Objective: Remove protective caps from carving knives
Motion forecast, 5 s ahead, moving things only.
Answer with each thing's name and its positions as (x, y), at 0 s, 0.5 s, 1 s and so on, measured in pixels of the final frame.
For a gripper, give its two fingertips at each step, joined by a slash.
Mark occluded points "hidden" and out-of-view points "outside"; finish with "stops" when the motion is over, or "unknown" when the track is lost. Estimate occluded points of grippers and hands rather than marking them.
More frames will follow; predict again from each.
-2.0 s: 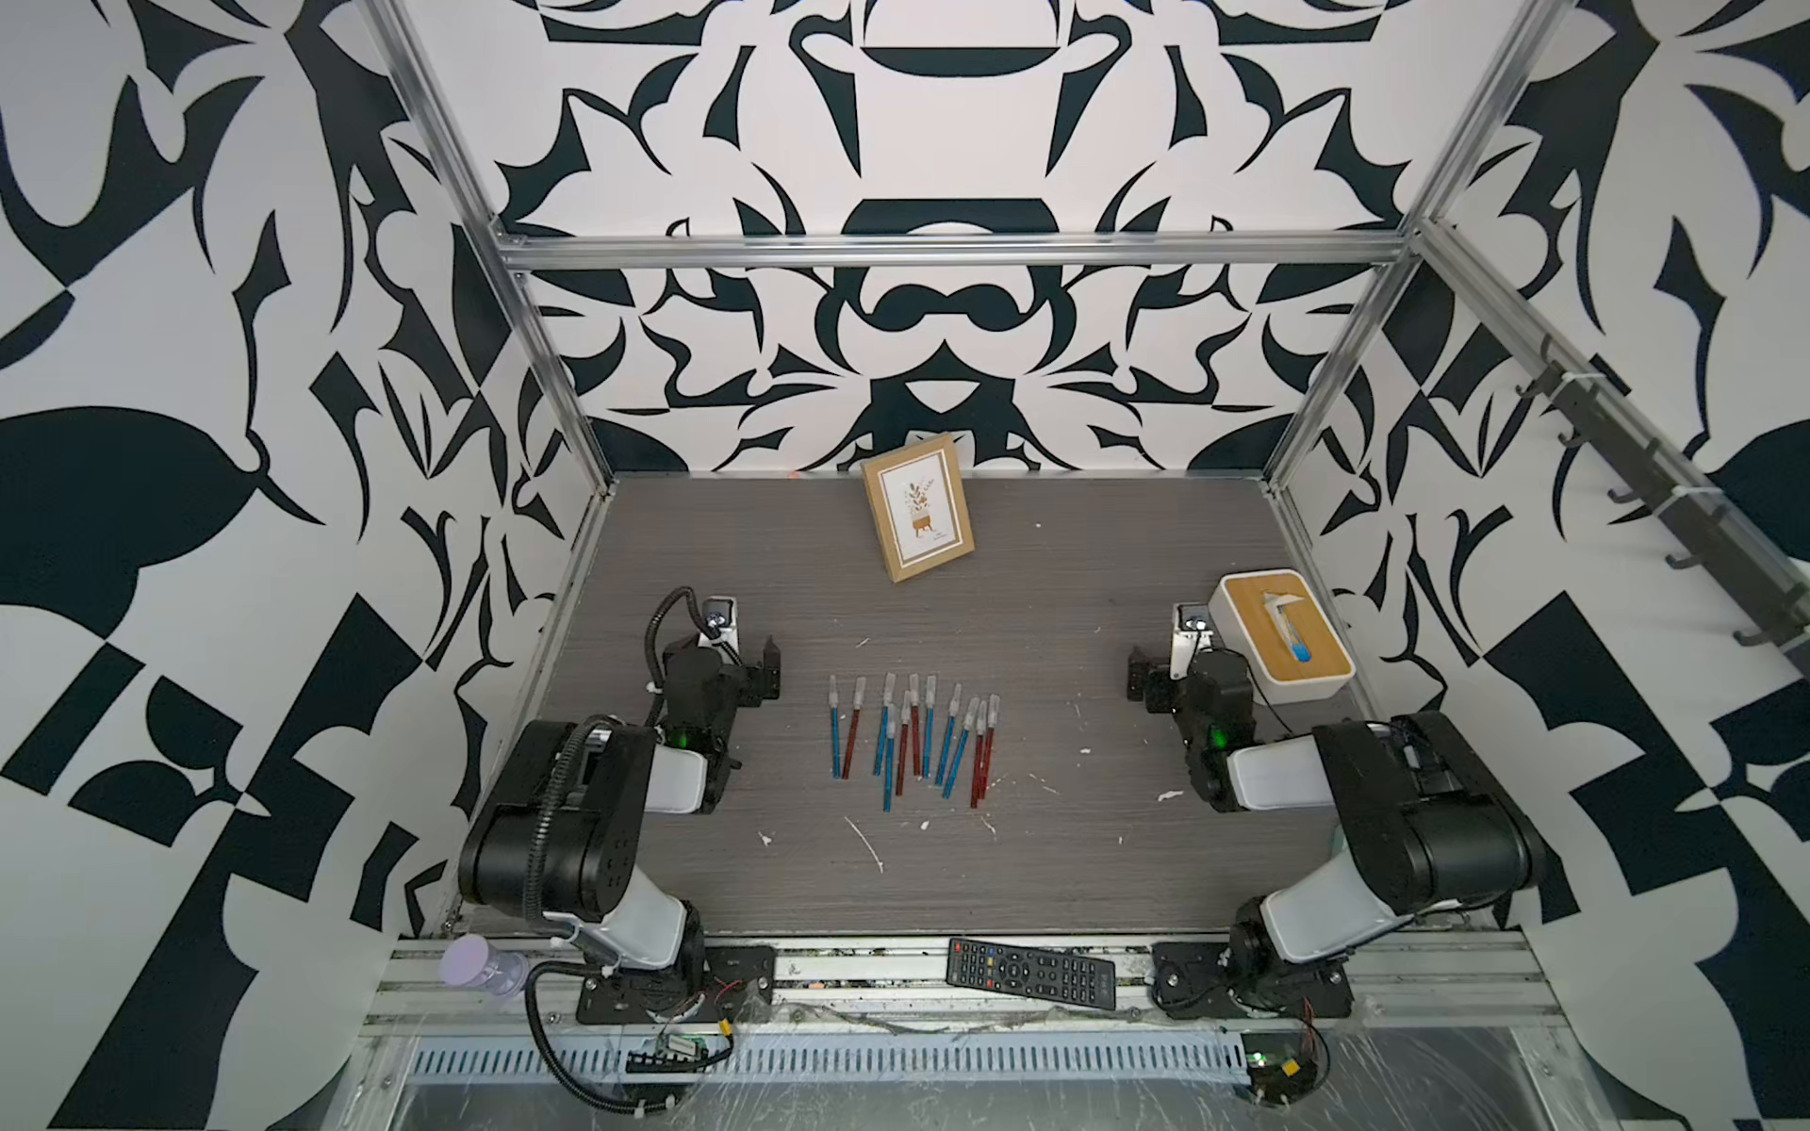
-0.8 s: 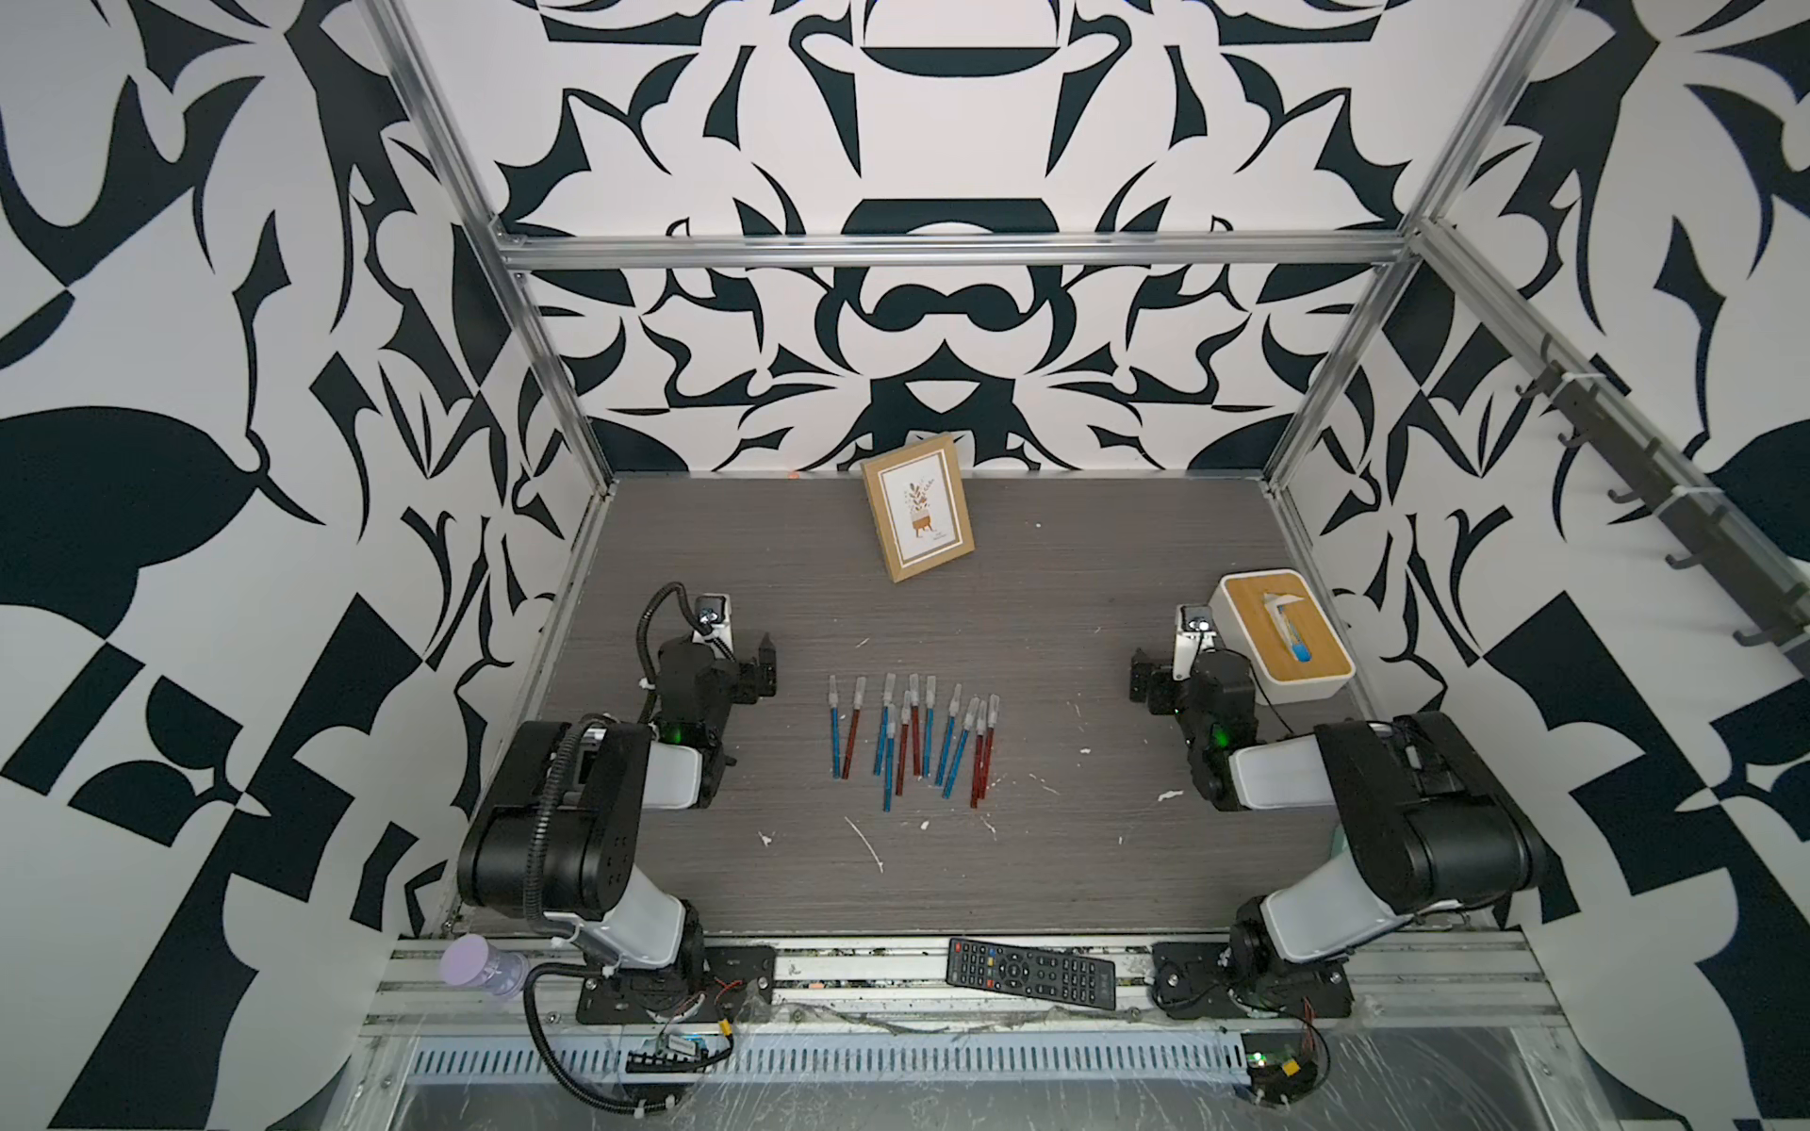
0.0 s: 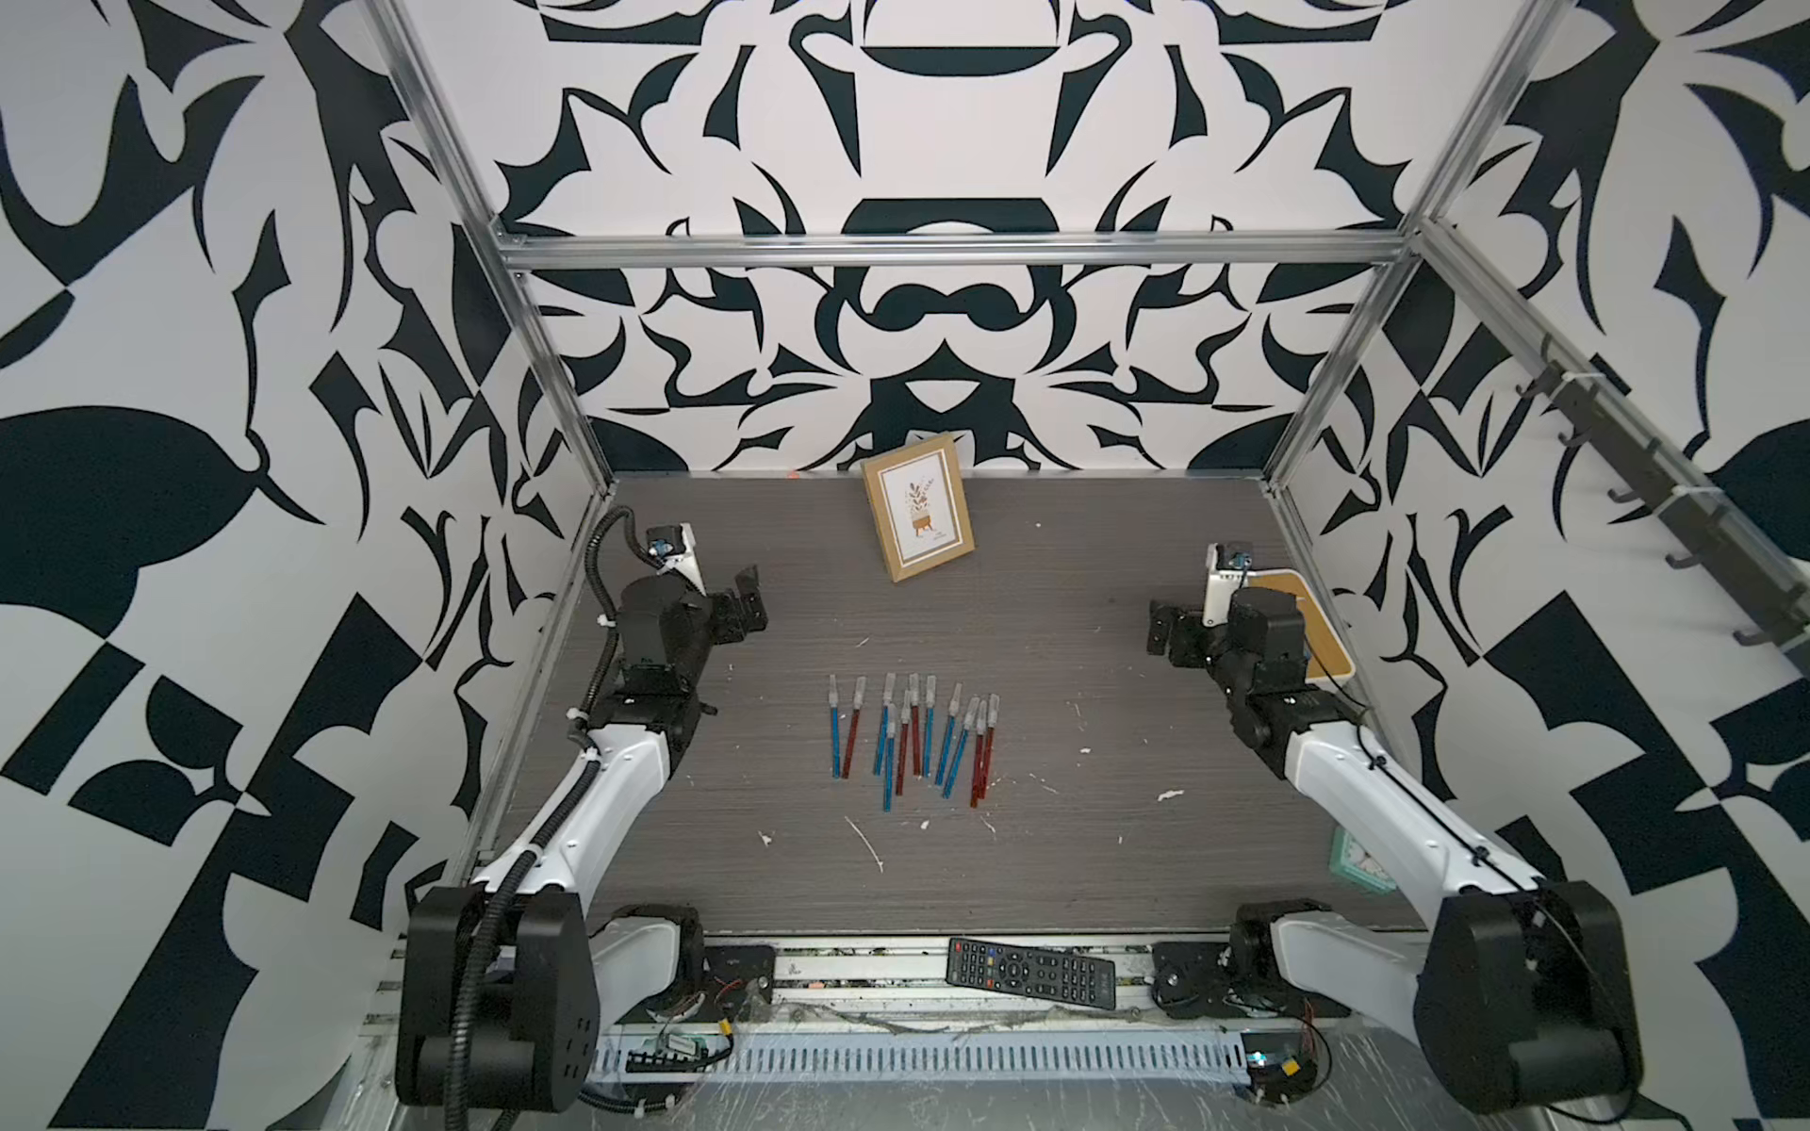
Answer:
red carving knife: (987, 752) (987, 752) (987, 752) (987, 752) (987, 752) (987, 752) (987, 752) (987, 752) (991, 747) (1000, 735) (1010, 723)
robot's left gripper: (678, 580)/(752, 570) (719, 606)/(788, 586) (836, 640)/(906, 634) (953, 694)/(1008, 707) (980, 740)/(1016, 752) (983, 756)/(1008, 764) (982, 756)/(1004, 763) (983, 761)/(1000, 766) (992, 765)/(995, 766) (995, 762)/(998, 763) (999, 732)/(1002, 733)
robot's right gripper: (1153, 605)/(1229, 608) (1098, 597)/(1168, 597) (1067, 616)/(1132, 620) (1064, 621)/(1123, 630) (1080, 625)/(1136, 638) (1080, 627)/(1133, 641) (1083, 631)/(1135, 646) (1084, 632)/(1135, 647) (1086, 634)/(1135, 649) (1086, 656)/(1136, 673) (1086, 657)/(1136, 674)

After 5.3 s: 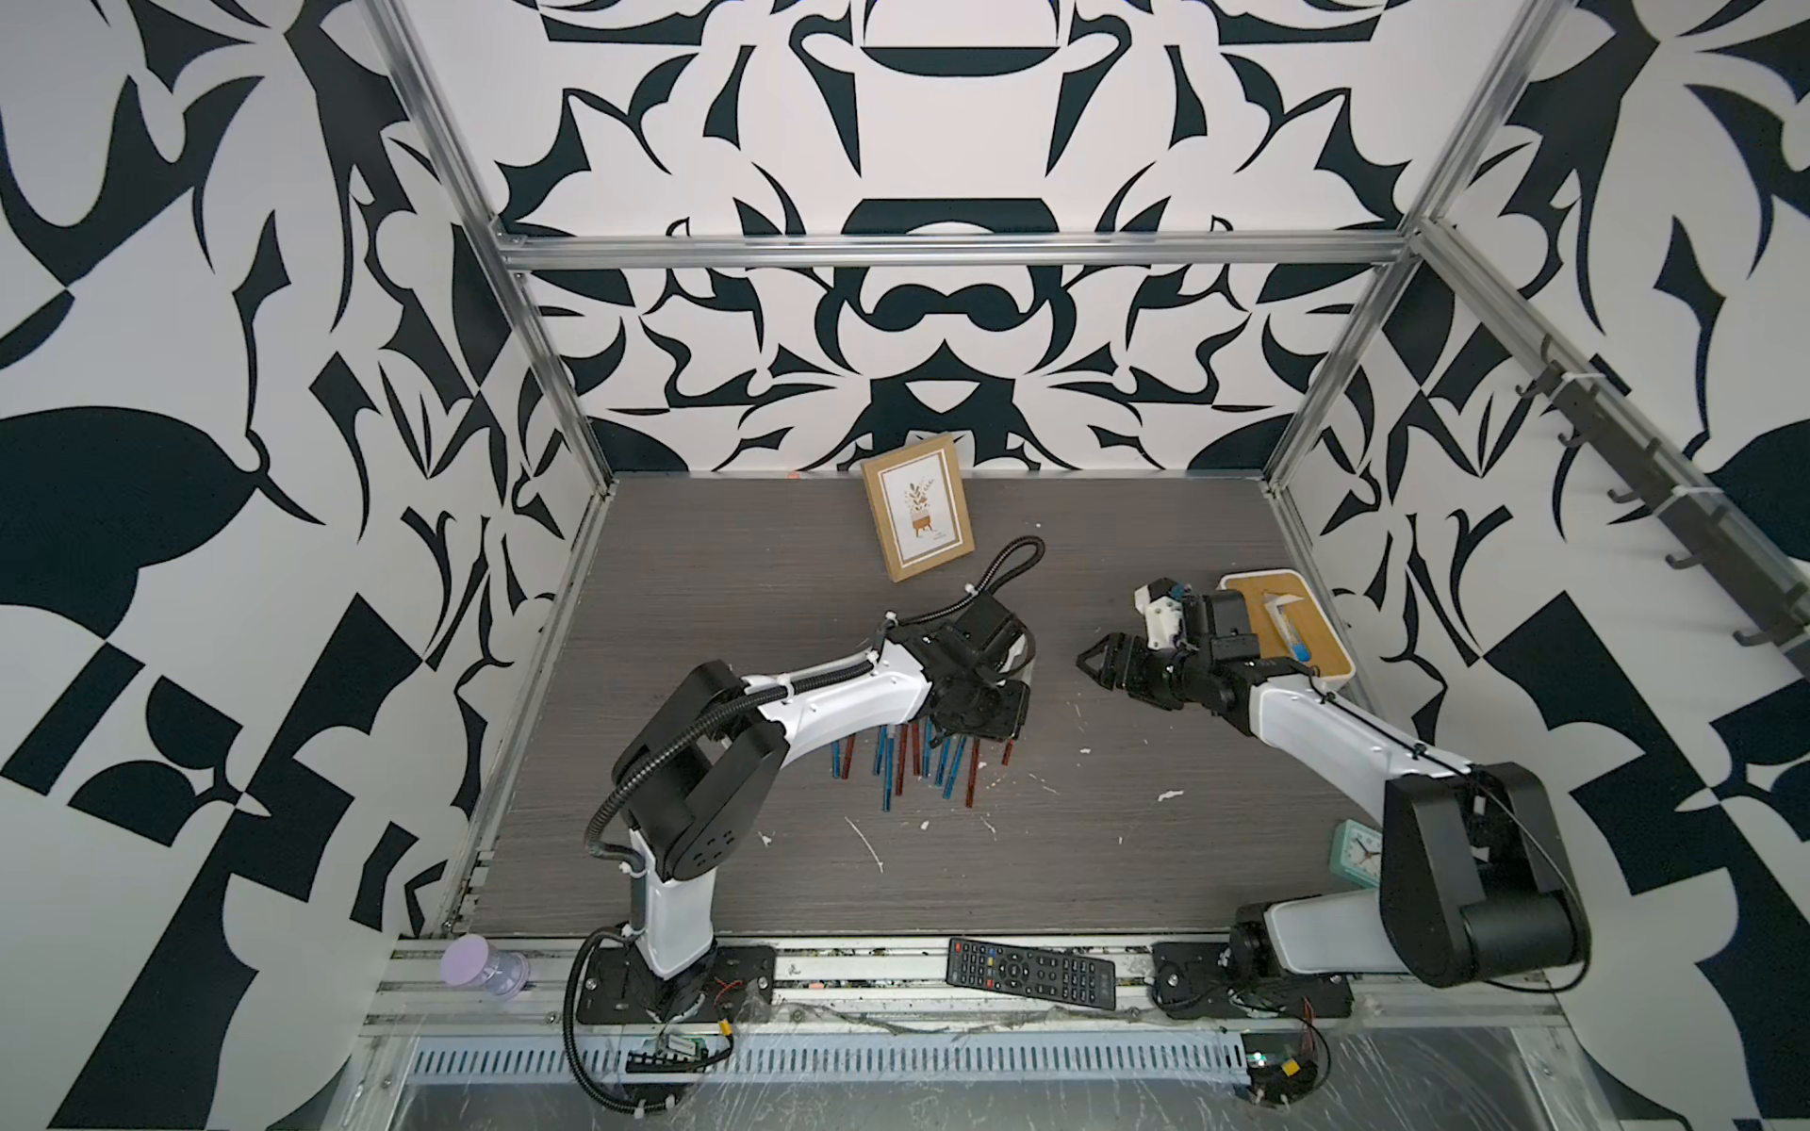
translucent knife cap: (1027, 670) (1032, 663) (1035, 659) (1037, 659) (1038, 657) (1038, 656) (1036, 654) (1039, 643) (1046, 625) (1058, 625) (1114, 645)
robot's right gripper: (1078, 661)/(1115, 676) (1039, 662)/(1065, 671) (1033, 655)/(1046, 661) (1031, 649)/(1041, 654) (1031, 651)/(1036, 654) (1032, 651)/(1037, 654) (1033, 646)/(1038, 649) (1034, 650)/(1039, 653) (1042, 623)/(1047, 626) (1056, 621)/(1060, 625) (1111, 644)/(1118, 647)

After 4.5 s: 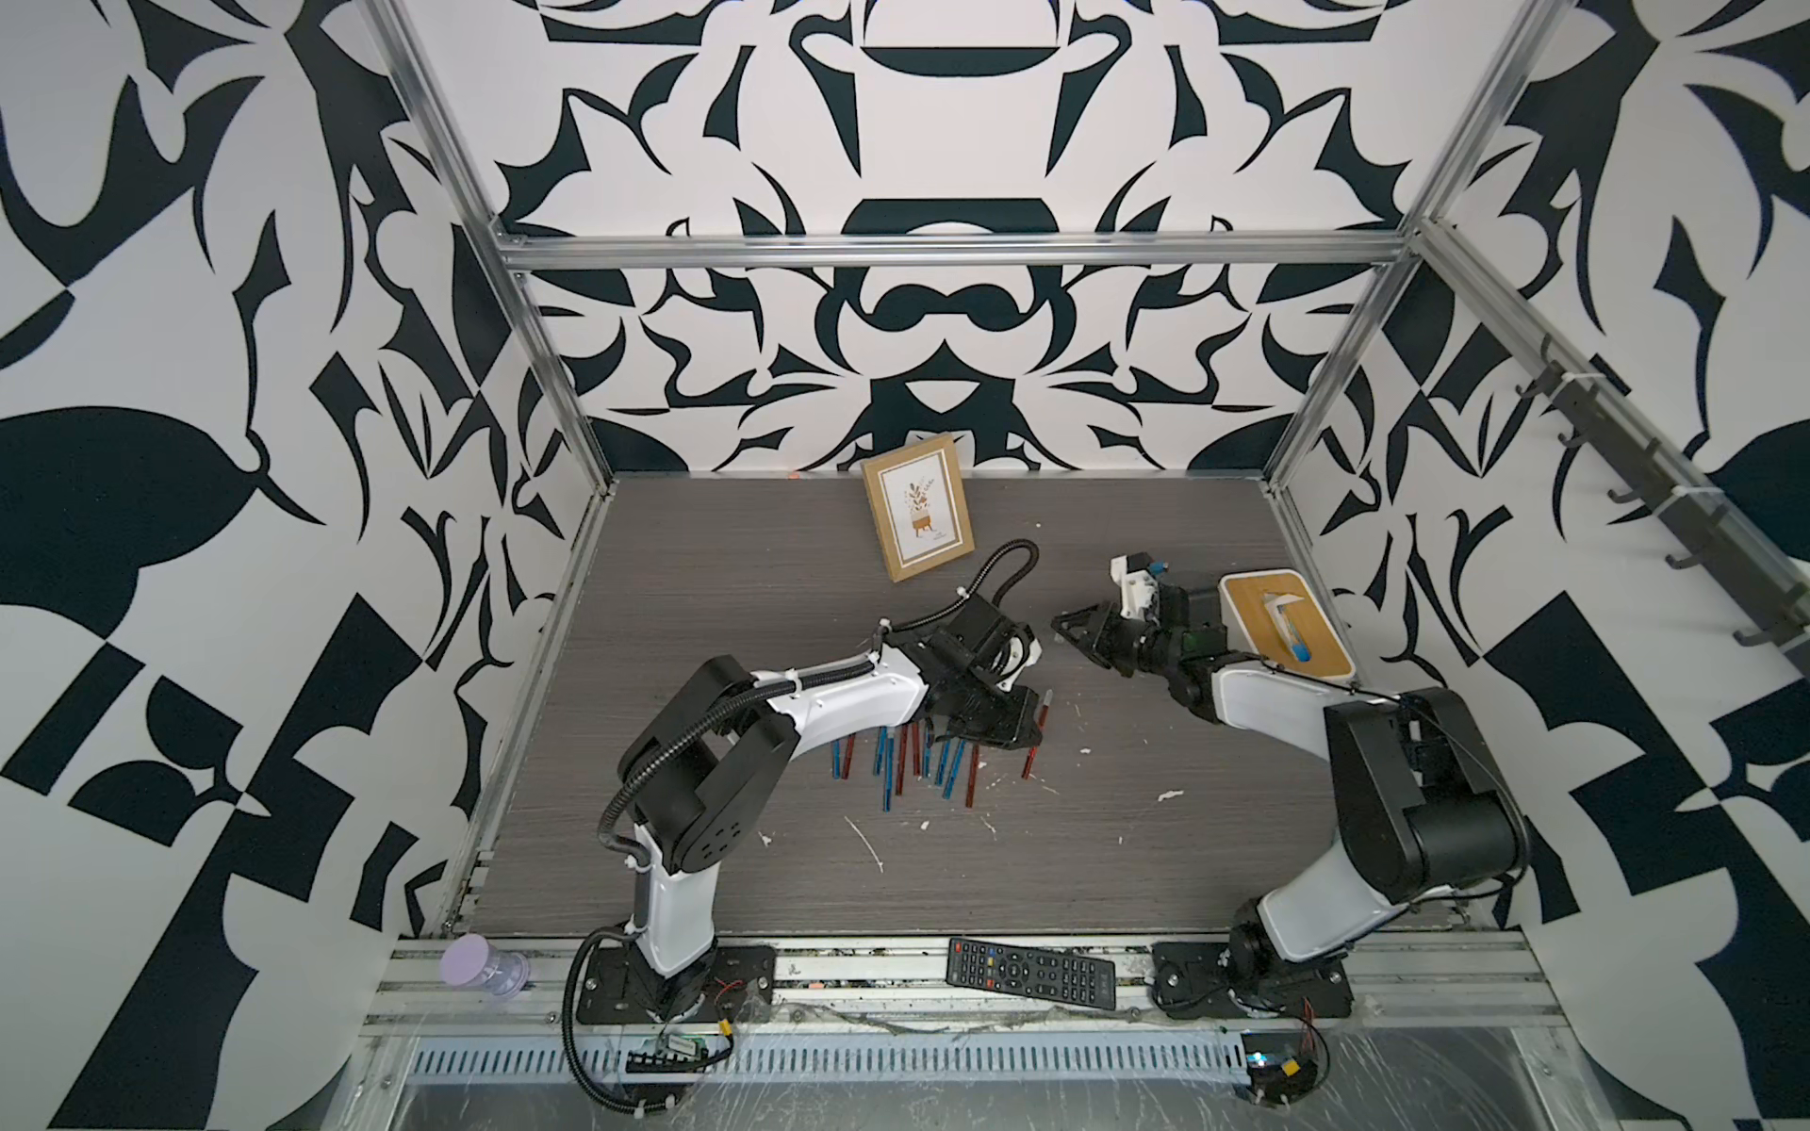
translucent knife cap: (1058, 625) (1114, 645) (1119, 678) (1121, 705) stops
robot's right gripper: (1056, 621)/(1060, 625) (1111, 644)/(1118, 647) (1128, 697)/(1137, 699) (1126, 709)/(1134, 710) (1123, 711)/(1136, 713) (1119, 709)/(1135, 712) (1136, 671)/(1160, 679) (1147, 670)/(1201, 692) stops

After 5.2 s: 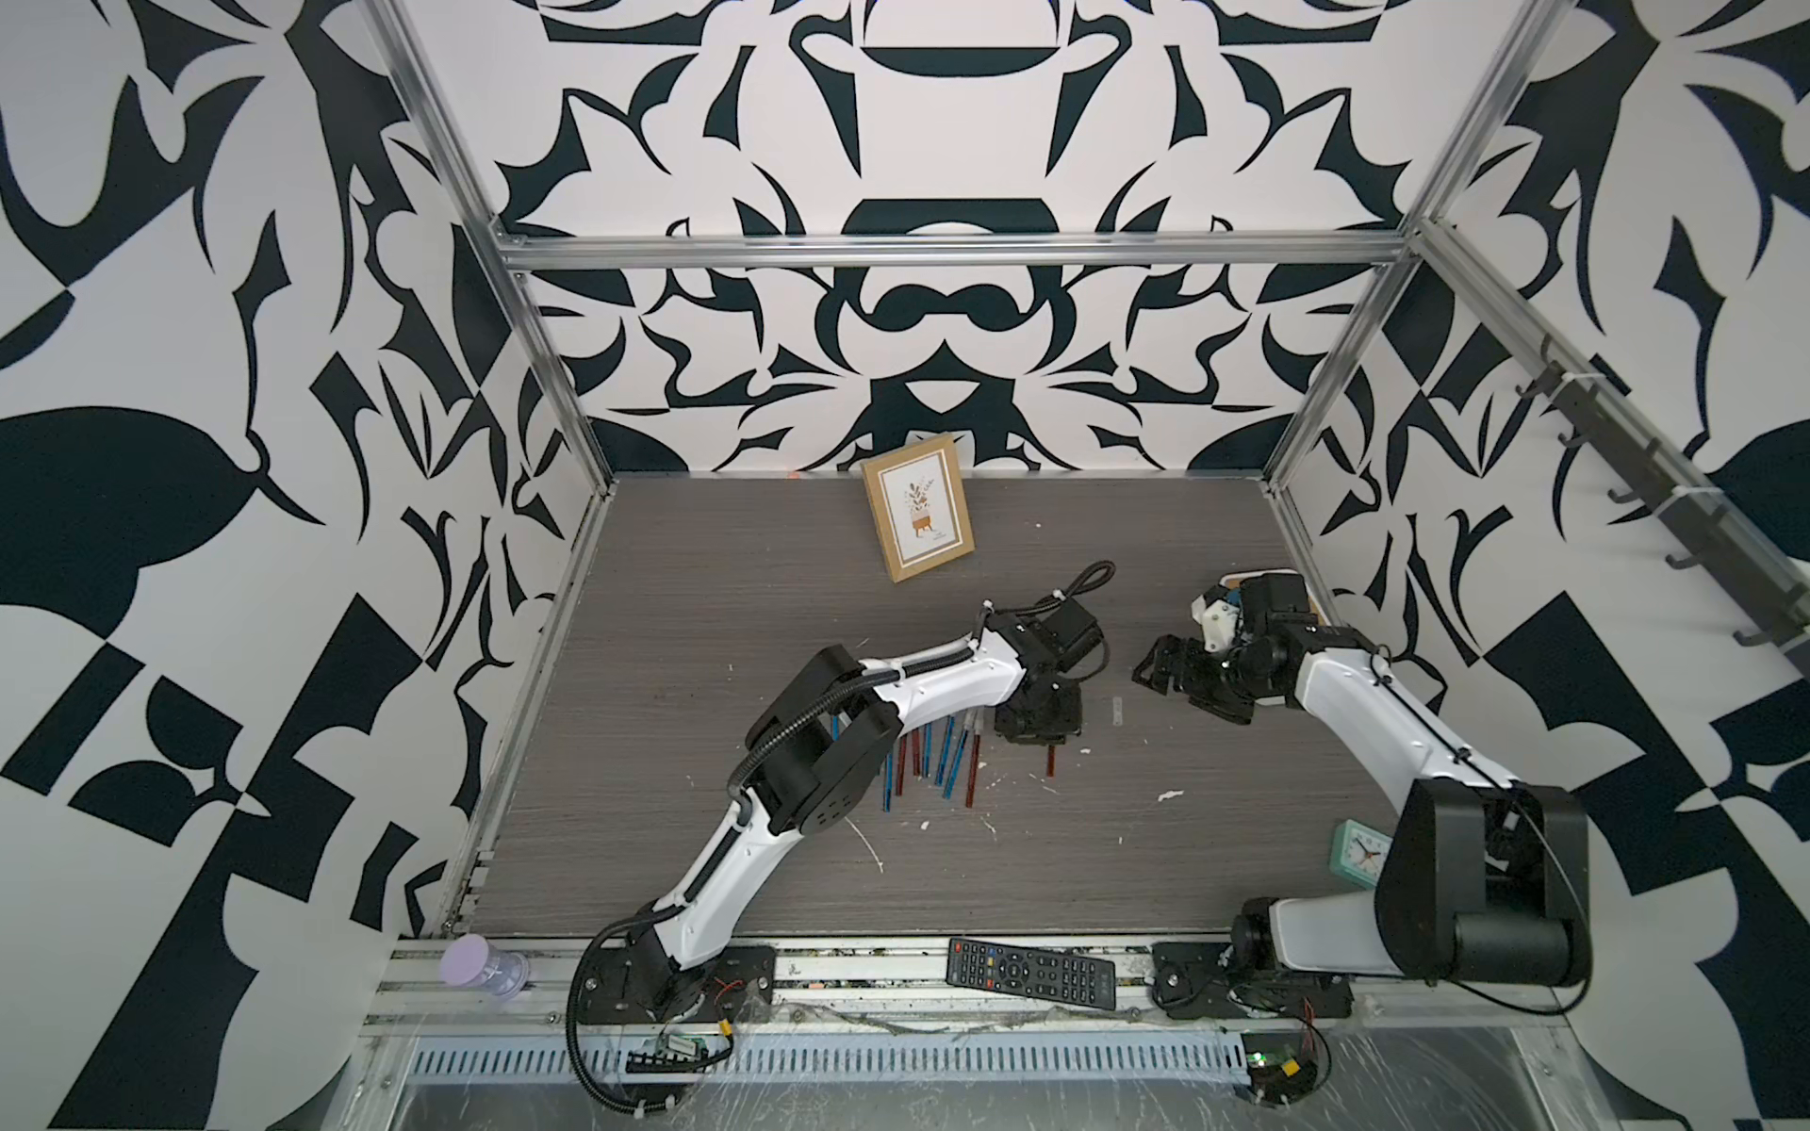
robot's left gripper: (1047, 741)/(1060, 741) (1045, 738)/(1069, 738) (1043, 709)/(1095, 713) (1008, 695)/(1081, 705) (981, 703)/(1054, 718) (959, 728)/(1023, 741) (962, 738)/(1006, 748) (966, 757)/(999, 765) (962, 769)/(989, 776) stops
robot's right gripper: (1135, 676)/(1189, 699) (1135, 677)/(1190, 699) (1136, 677)/(1191, 700) (1129, 671)/(1185, 689) (1111, 674)/(1170, 687) (1107, 668)/(1164, 680) stops

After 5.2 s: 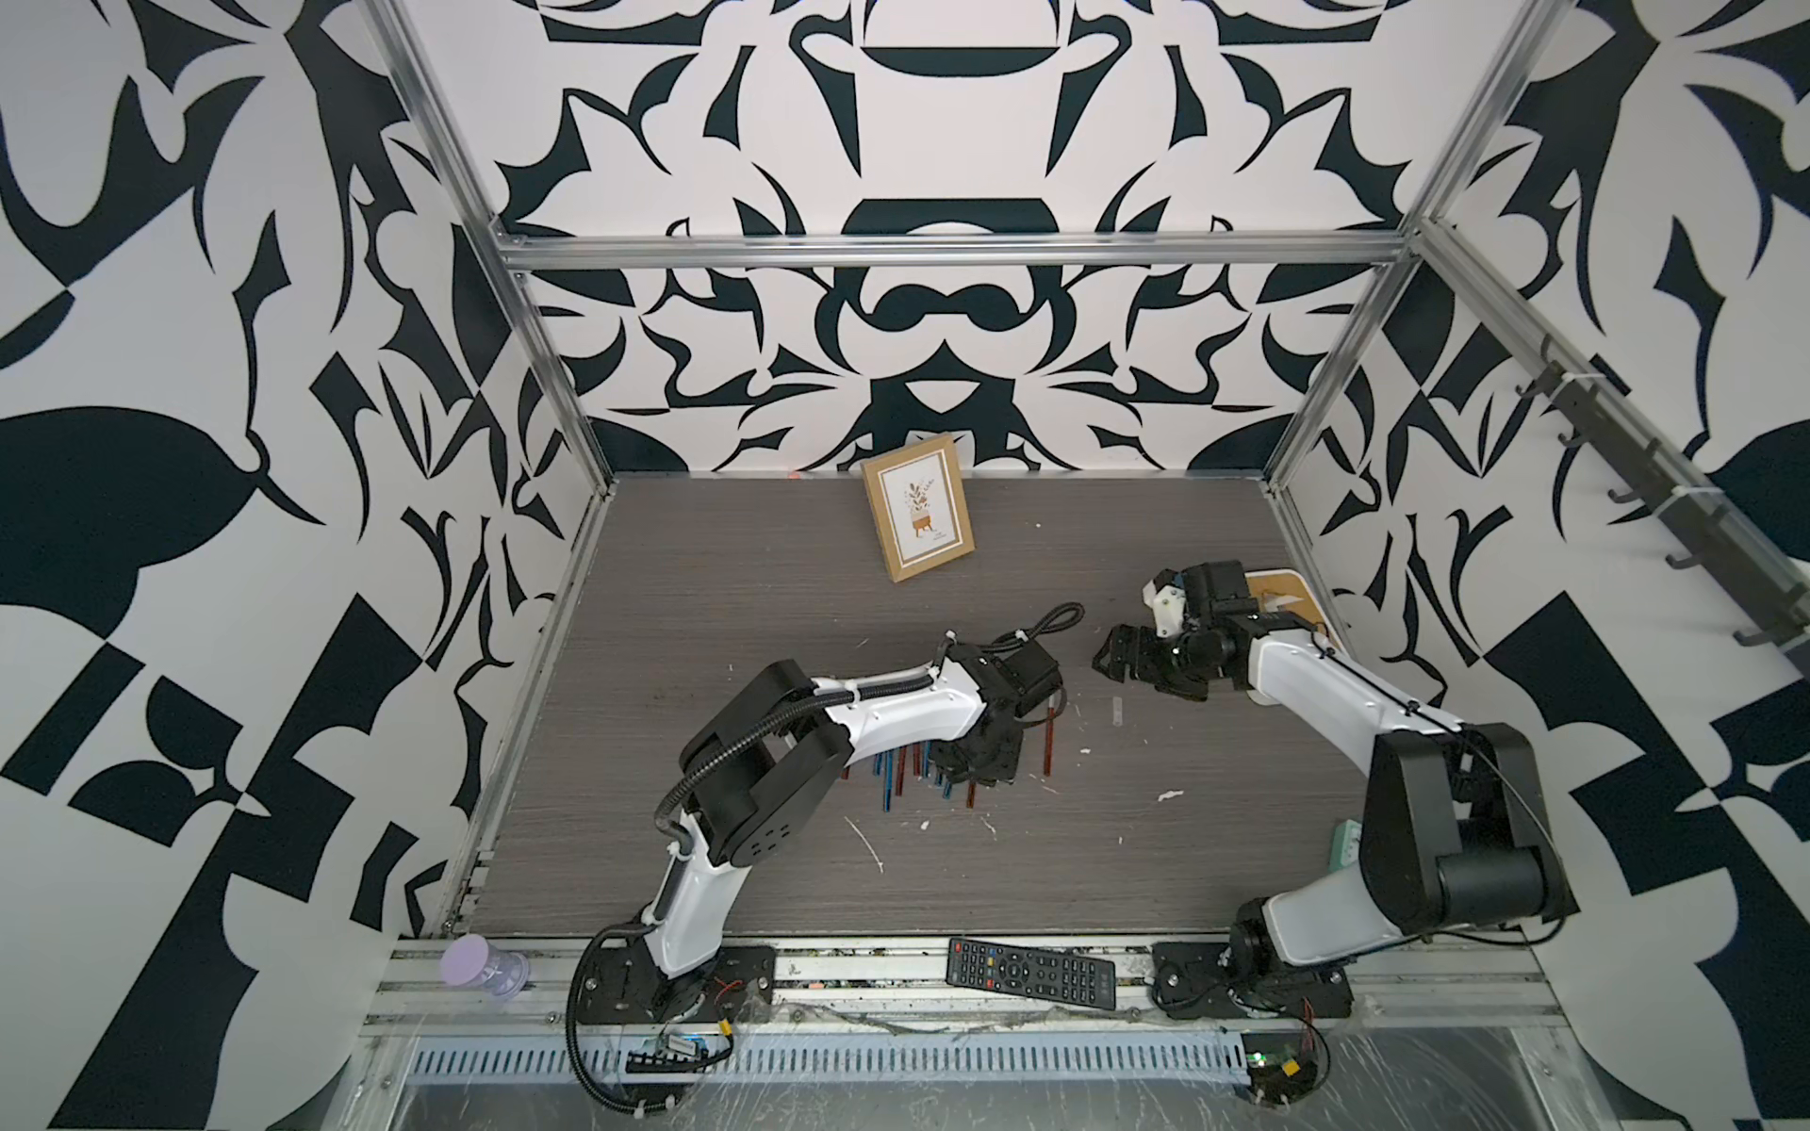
red carving knife: (976, 763) (983, 755) (993, 744) (1004, 732) (1023, 716) (1034, 711) stops
translucent knife cap: hidden hidden hidden hidden (1041, 670) (1048, 668) (1052, 667) (1052, 667) (1053, 664) (1060, 656) (1071, 643)
robot's left gripper: (970, 771)/(983, 775) (985, 760)/(991, 761) (992, 751)/(997, 753) (1001, 742)/(1006, 743) (1019, 728)/(1024, 729) (1034, 720)/(1039, 721) (1036, 719)/(1040, 720) (1036, 719)/(1040, 720) (1031, 719)/(1036, 720) (1034, 717)/(1038, 718) (1035, 737)/(1039, 738)
robot's right gripper: (1095, 664)/(1149, 678) (1094, 662)/(1148, 678) (1094, 661)/(1148, 677) (1094, 659)/(1147, 675) (1083, 650)/(1128, 664) (1040, 641)/(1069, 653) (1044, 653)/(1061, 662) (1045, 655)/(1052, 660) (1043, 655)/(1046, 658) (1049, 652)/(1053, 655) (1072, 632)/(1075, 635)

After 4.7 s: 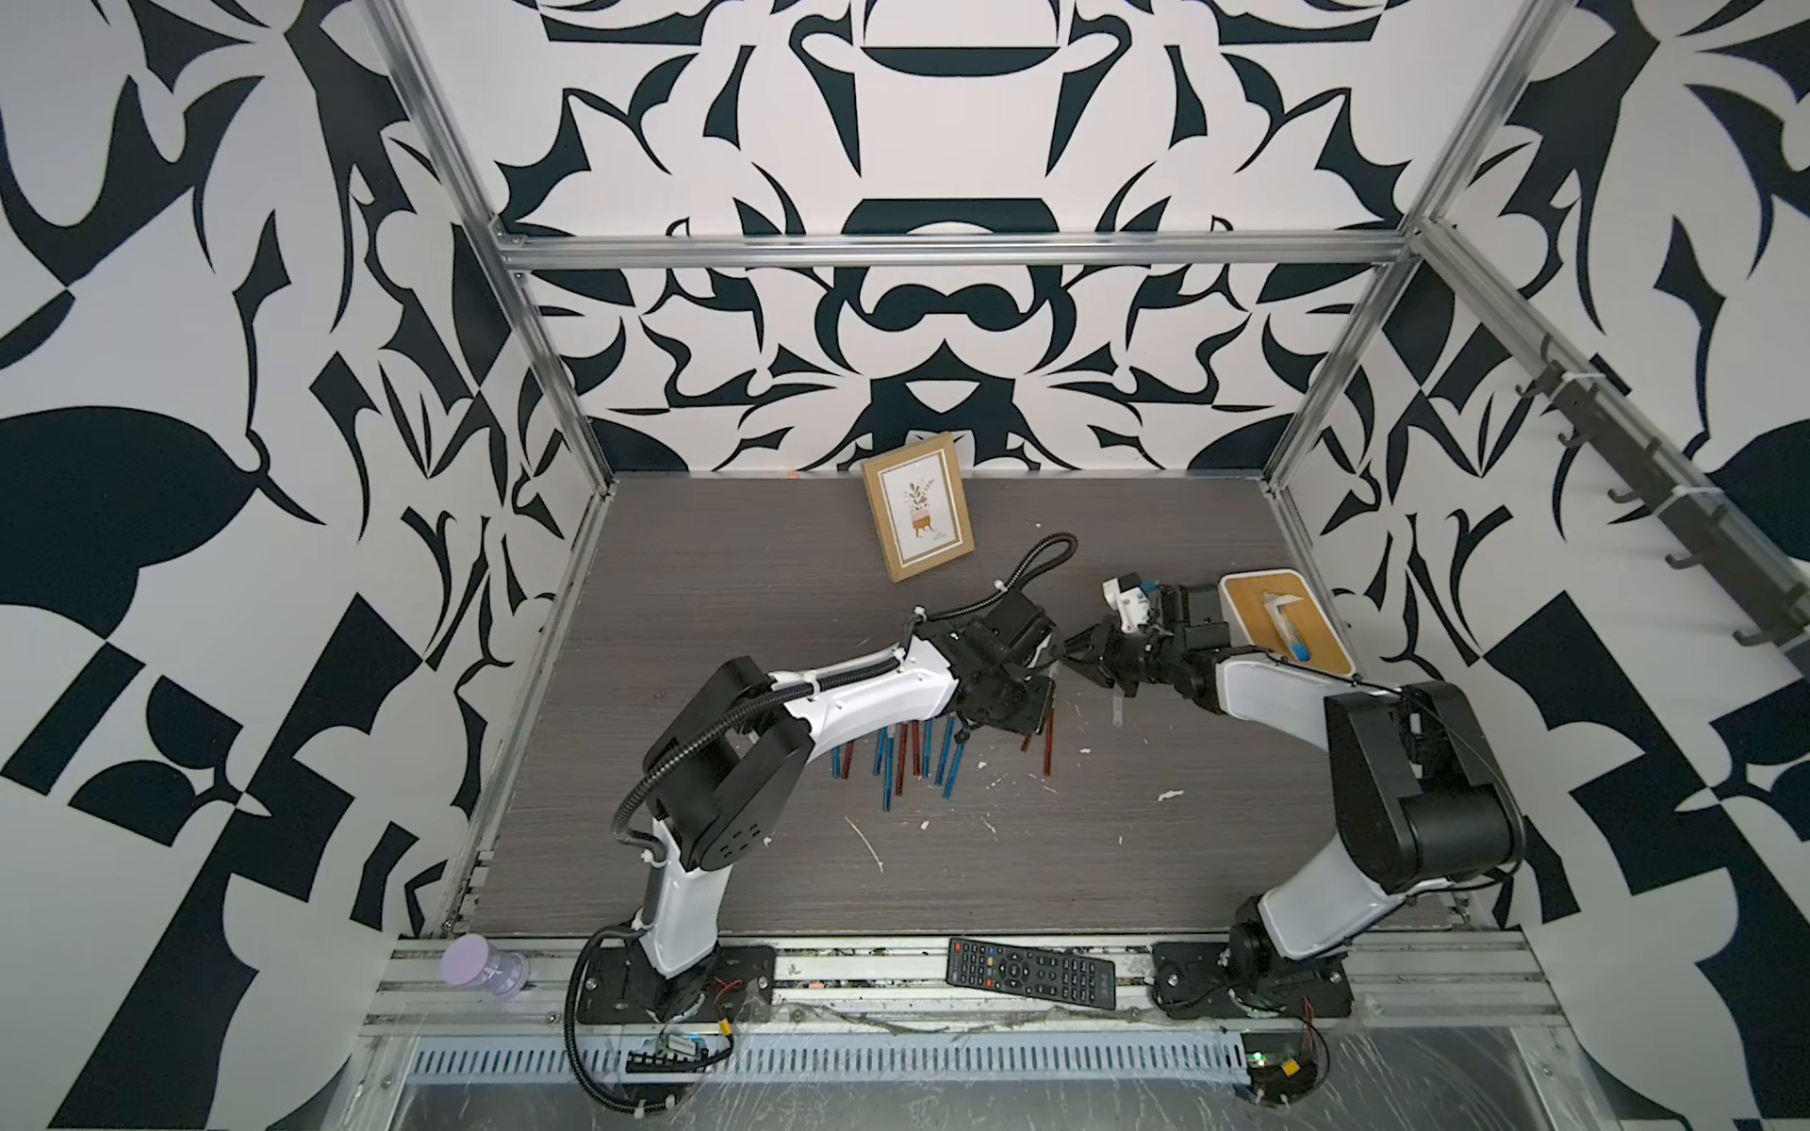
translucent knife cap: (1063, 653) (1077, 633) (1117, 642) (1125, 668) (1134, 694) (1137, 707) stops
robot's right gripper: (1055, 650)/(1058, 653) (1075, 631)/(1078, 634) (1114, 639)/(1118, 643) (1146, 667)/(1151, 669) (1138, 695)/(1143, 696) (1132, 706)/(1138, 707) (1132, 704)/(1142, 707) (1127, 695)/(1145, 700) (1121, 666)/(1154, 675) (1108, 652)/(1167, 672) (1120, 655)/(1179, 681)

